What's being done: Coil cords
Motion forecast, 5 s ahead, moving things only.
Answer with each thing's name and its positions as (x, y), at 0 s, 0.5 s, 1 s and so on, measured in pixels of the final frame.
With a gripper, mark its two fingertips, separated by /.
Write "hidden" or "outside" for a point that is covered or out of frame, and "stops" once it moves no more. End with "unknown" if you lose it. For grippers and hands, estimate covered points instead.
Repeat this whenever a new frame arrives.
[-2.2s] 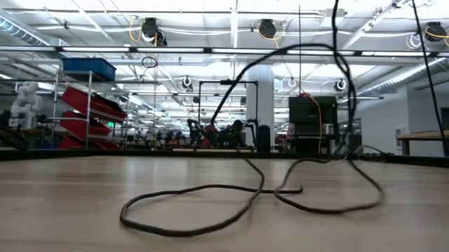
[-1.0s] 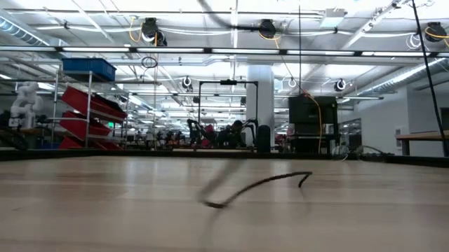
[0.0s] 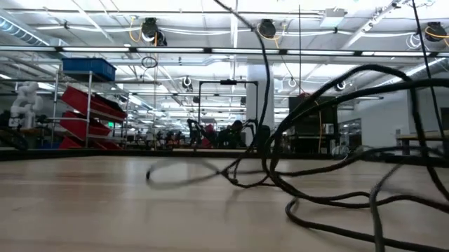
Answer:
black cord: (328, 158) (327, 159) (326, 160) (335, 160) (348, 158) (334, 159) (285, 169) (277, 156) (288, 140) (279, 134) (271, 127)
right gripper: outside outside (270, 31)/(275, 45) (259, 25)/(266, 41) (276, 0)/(278, 2) outside outside outside outside outside outside

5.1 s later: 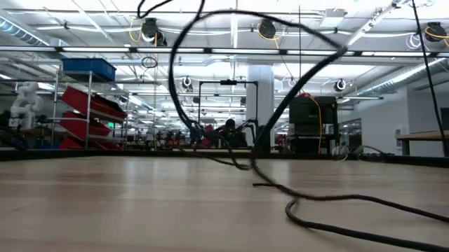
black cord: (269, 126) (274, 146) (244, 146) (258, 147) (264, 147) (245, 143) (249, 141) stops

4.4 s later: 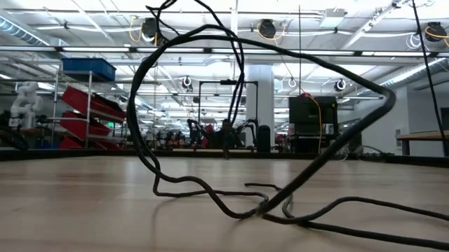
black cord: (248, 140) (248, 140) (248, 140) (248, 141) (249, 141) (250, 140) (269, 148) (288, 140) (291, 138) (296, 140) (297, 142)

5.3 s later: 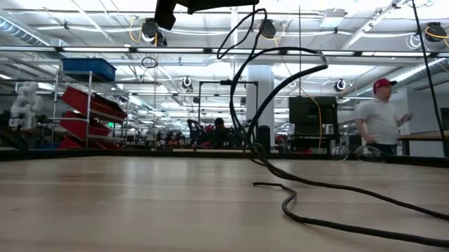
black cord: (290, 141) (282, 146) (265, 151) (243, 148) (227, 141) (226, 141) (224, 141) (223, 141) (223, 141) (267, 163) (295, 177)
left gripper: (258, 2)/(257, 0) (241, 1)/(240, 0) (206, 15)/(206, 10) outside outside outside outside outside outside outside outside

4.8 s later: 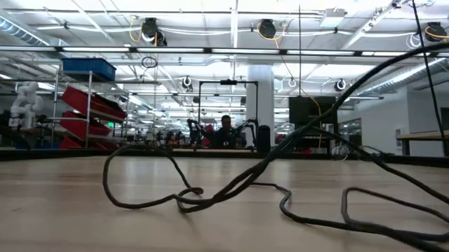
black cord: (293, 176) (297, 179) (299, 180) (299, 179) (299, 179) (299, 179) (299, 179) (290, 180) (282, 181) stops

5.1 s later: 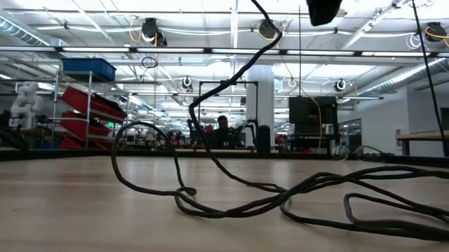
black cord: (281, 181) (282, 181) (287, 179) (291, 181) (294, 179) (301, 171) (307, 163) (307, 159) (306, 156) (305, 157) (302, 158)

